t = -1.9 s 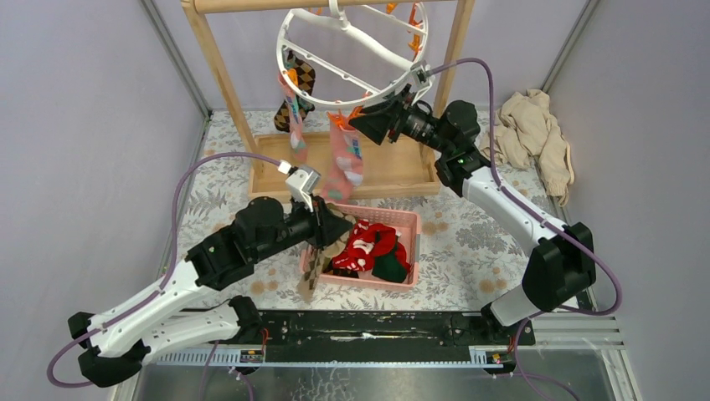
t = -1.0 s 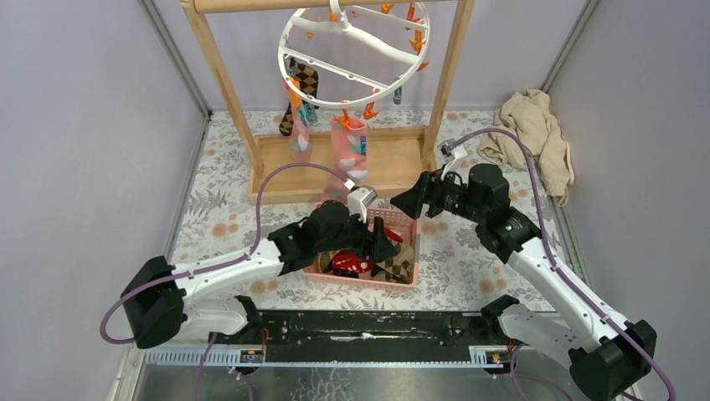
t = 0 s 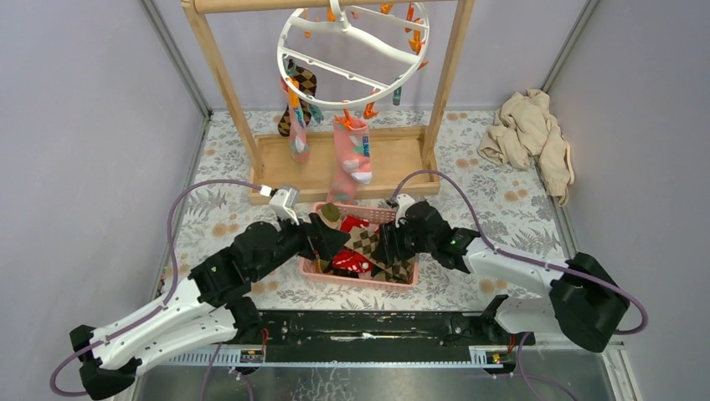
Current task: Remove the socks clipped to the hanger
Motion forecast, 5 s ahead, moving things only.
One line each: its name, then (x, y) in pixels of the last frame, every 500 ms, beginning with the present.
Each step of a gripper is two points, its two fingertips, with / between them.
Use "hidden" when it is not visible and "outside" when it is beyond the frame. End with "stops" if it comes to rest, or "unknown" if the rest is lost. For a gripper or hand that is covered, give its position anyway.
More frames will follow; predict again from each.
pink patterned sock: (351, 158) (349, 158) (348, 158) (348, 158) (348, 158) (346, 158) (344, 158) (346, 162) (347, 164) (348, 168) (349, 173)
robot's left gripper: (326, 229)/(349, 234) (321, 230)/(346, 234) (318, 229)/(343, 233) (315, 230)/(340, 234) (314, 232)/(339, 235) (312, 232)/(338, 236) (313, 232)/(338, 236) (313, 232)/(338, 236) (313, 233)/(339, 237) (315, 228)/(342, 233) (327, 207)/(355, 217)
robot's right gripper: (374, 255)/(388, 249) (371, 248)/(386, 241) (368, 197)/(386, 189) (368, 190)/(383, 182) (352, 182)/(364, 173) (350, 178)/(351, 177) (348, 174)/(348, 174) (350, 171)/(350, 171) (352, 175)/(352, 175) (354, 176)/(354, 176) (354, 182)/(354, 182)

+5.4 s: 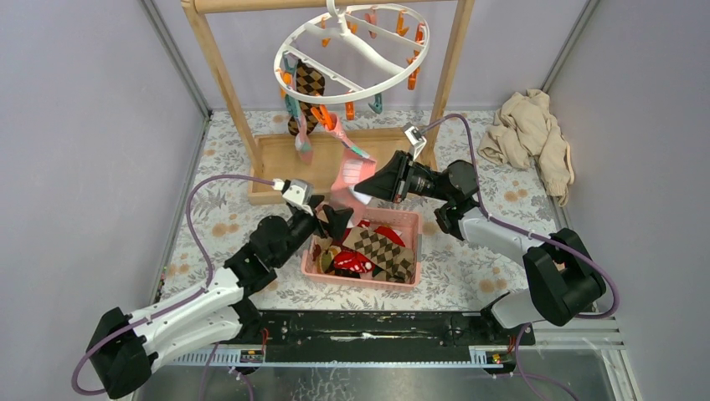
brown argyle sock: (306, 97) (305, 97) (305, 97) (301, 104) stops
robot's left gripper: (326, 197)/(353, 208) (353, 211)/(356, 213) (344, 209)/(344, 209) (335, 205)/(335, 205) (334, 203)/(334, 203) (334, 204)/(334, 204) (334, 204)/(334, 204) (333, 206)/(333, 206) (336, 208)/(336, 208) stops
robot's right gripper: (355, 185)/(355, 185) (356, 188)/(356, 188) (356, 189)/(357, 187) (371, 188)/(388, 183) (381, 200)/(405, 193) (386, 208)/(409, 200) (388, 204)/(412, 200) (387, 209)/(411, 204) (385, 195)/(404, 188) (375, 158)/(391, 150) (350, 129)/(374, 116)

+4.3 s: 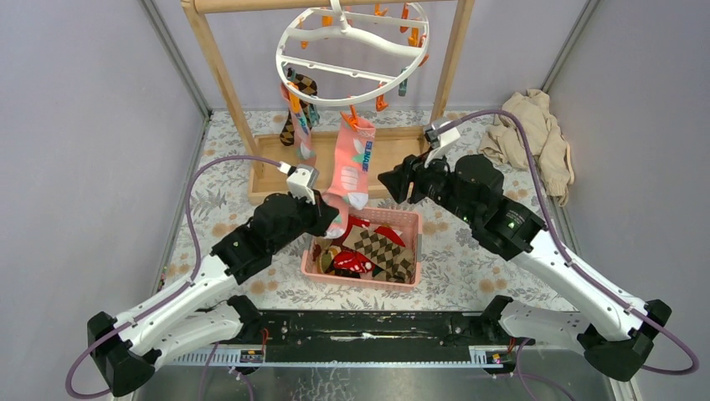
pink patterned sock: (352, 173) (352, 174) (353, 176) (353, 176) (354, 185) (351, 220) (373, 232) (391, 245) (388, 252) (383, 256) (378, 255)
pink patterned sock: (303, 128) (302, 128) (302, 128) (302, 127) (302, 128) (301, 136) stops
brown argyle sock: (297, 109) (297, 109) (297, 109) (298, 109) (301, 110) (297, 118) (289, 127) stops
robot's left gripper: (337, 209)/(337, 209) (338, 210)/(338, 210) (340, 211)/(340, 211) (340, 211)/(340, 211) (340, 212)/(340, 212) (345, 216)/(345, 216) (366, 228)/(367, 229) (360, 237)/(379, 244) (330, 214)/(358, 220) (320, 221)/(348, 226) (314, 221)/(343, 225)
robot's right gripper: (379, 175)/(395, 167) (356, 136)/(377, 126) (346, 120)/(371, 108) (341, 113)/(364, 103) (346, 104)/(353, 101) (336, 117)/(368, 102) (374, 162)/(407, 150) (382, 208)/(412, 198) (384, 235)/(403, 226) (366, 254)/(383, 246) (359, 250)/(379, 239)

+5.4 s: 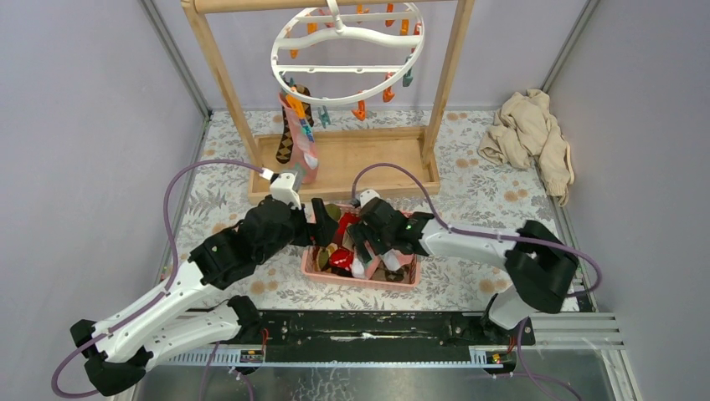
robot's left gripper: (308, 220)/(338, 224) (301, 217)/(332, 220) (279, 216)/(312, 213) (296, 212)/(326, 209) (293, 212)/(323, 209) (295, 217)/(324, 215) (293, 218)/(321, 215) (287, 225)/(315, 221) stops
robot's right gripper: (362, 251)/(385, 236) (374, 235)/(399, 219) (368, 233)/(394, 219) (367, 233)/(394, 218) (365, 234)/(392, 219) (365, 235)/(392, 220) (359, 228)/(387, 214) (354, 193)/(380, 186) (339, 180)/(359, 176) (315, 158)/(332, 153) (308, 166)/(322, 163)

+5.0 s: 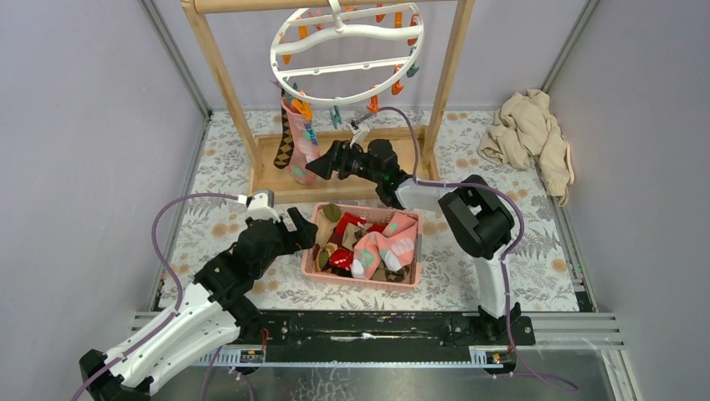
white round clip hanger: (346, 52) (346, 52) (344, 52) (344, 52) (352, 50) (334, 51) stops
pink patterned sock: (303, 142) (304, 142) (314, 147) (341, 157) (378, 150) (388, 147) (379, 146) (369, 162) (365, 173) (365, 178) (367, 183)
brown argyle sock: (285, 131) (285, 132) (286, 134) (293, 136) (318, 146) (335, 159) (358, 164) (344, 178) (330, 173) stops
robot's left gripper: (288, 230)/(315, 225) (288, 230)/(315, 225) (288, 230)/(315, 225) (289, 231)/(317, 226) (292, 234)/(319, 229) (295, 235)/(323, 231) (301, 231)/(328, 228) (305, 228)/(331, 225) (306, 223)/(332, 220) (316, 214)/(340, 215) (349, 215)/(369, 224)
robot's right gripper: (307, 166)/(320, 163) (305, 159)/(305, 159) (318, 167)/(318, 167) (349, 163)/(349, 163) (393, 146)/(392, 147) (395, 145)/(395, 145) (377, 164)/(377, 164) (370, 173)/(370, 173) (372, 185)/(371, 185) (374, 190)/(373, 191) (370, 191)/(369, 191)

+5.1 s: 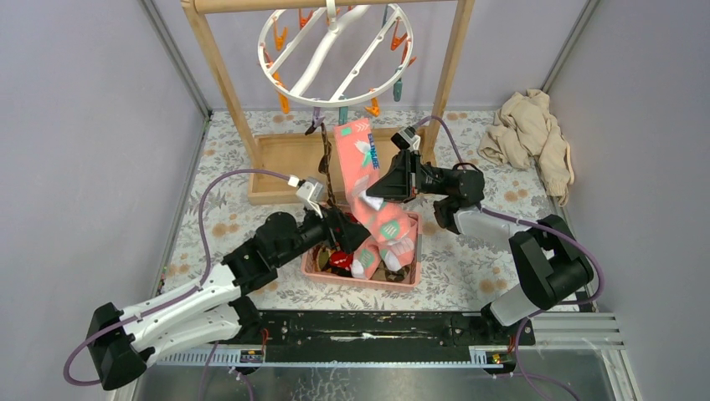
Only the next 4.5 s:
pink patterned sock: (367, 184) (360, 184) (357, 182) (351, 180) (346, 179) (342, 181) (331, 183) (327, 186) (330, 190) (333, 194)
robot's left gripper: (352, 217)/(373, 227) (329, 213)/(353, 222) (318, 214)/(342, 222) (333, 215)/(356, 227) (337, 213)/(357, 229) (357, 220)/(361, 223) (345, 210)/(345, 210) (341, 211)/(341, 211) (345, 221)/(345, 221) (347, 225)/(347, 225)
robot's right gripper: (366, 191)/(365, 192) (363, 191)/(363, 191) (363, 191)/(362, 191) (356, 194)/(355, 195) (352, 196)/(351, 196) (347, 197)/(346, 197) (348, 193)/(343, 197) (351, 175)/(353, 173) (340, 144)/(347, 142) (331, 128)/(339, 125)

